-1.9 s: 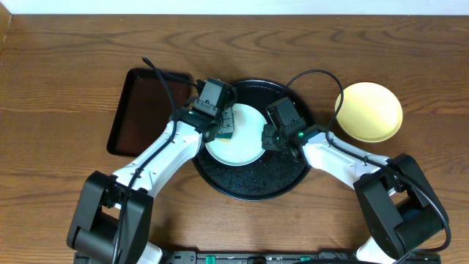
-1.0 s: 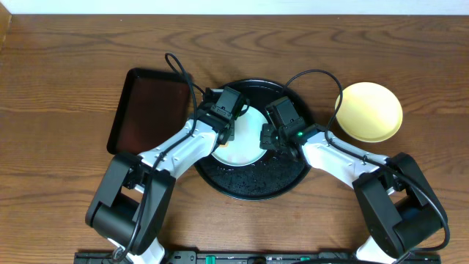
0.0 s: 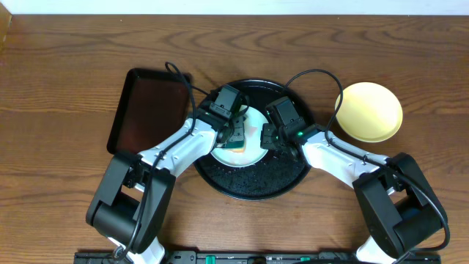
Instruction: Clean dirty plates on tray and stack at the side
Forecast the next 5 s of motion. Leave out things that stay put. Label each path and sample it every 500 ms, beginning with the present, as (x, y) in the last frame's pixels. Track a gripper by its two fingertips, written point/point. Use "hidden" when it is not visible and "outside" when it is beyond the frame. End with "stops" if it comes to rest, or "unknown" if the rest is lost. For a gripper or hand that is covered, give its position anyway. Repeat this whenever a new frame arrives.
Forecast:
pale green plate: (240, 136) (241, 133) (246, 126) (271, 117) (279, 111) (270, 88) (274, 88) (283, 88) (351, 79) (373, 102) (368, 110)
green and yellow sponge: (234, 133) (195, 115) (142, 101) (138, 106) (141, 114) stops
robot's left gripper: (239, 124)/(240, 123) (186, 101)/(188, 100) (136, 83)/(138, 83) (133, 91)/(136, 90) (131, 102)/(152, 88) (136, 101)/(157, 88) stops
robot's right gripper: (270, 136)/(270, 136) (270, 136)/(270, 136) (280, 122)/(280, 122) (306, 109)/(306, 109) (308, 101)/(308, 101) (290, 77)/(290, 77) (285, 70)/(285, 70) (303, 79)/(303, 79) (391, 88)/(391, 88) (406, 115)/(406, 115) (398, 114)/(417, 130)

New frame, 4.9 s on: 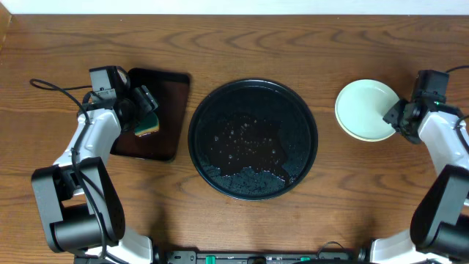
robot's left gripper: (136, 101)/(157, 88) (136, 101)/(157, 88) (136, 101)/(157, 88) (136, 101)/(157, 88) (136, 101)/(157, 88) (136, 101)/(157, 88) (136, 101)/(157, 88) (136, 101)/(157, 88) (136, 101)/(157, 88) (137, 108)/(157, 95) (107, 133)/(135, 119)
robot's right gripper: (395, 117)/(409, 129) (390, 133)/(425, 158) (344, 180)/(375, 197) (341, 180)/(374, 193) (324, 168)/(355, 166) (338, 157)/(371, 156) (337, 151)/(371, 150) stops

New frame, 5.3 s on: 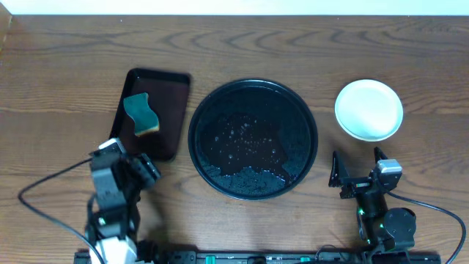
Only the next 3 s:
robot's left gripper: (124, 158)/(150, 146) (132, 153)/(159, 148) (137, 144)/(168, 146) stops

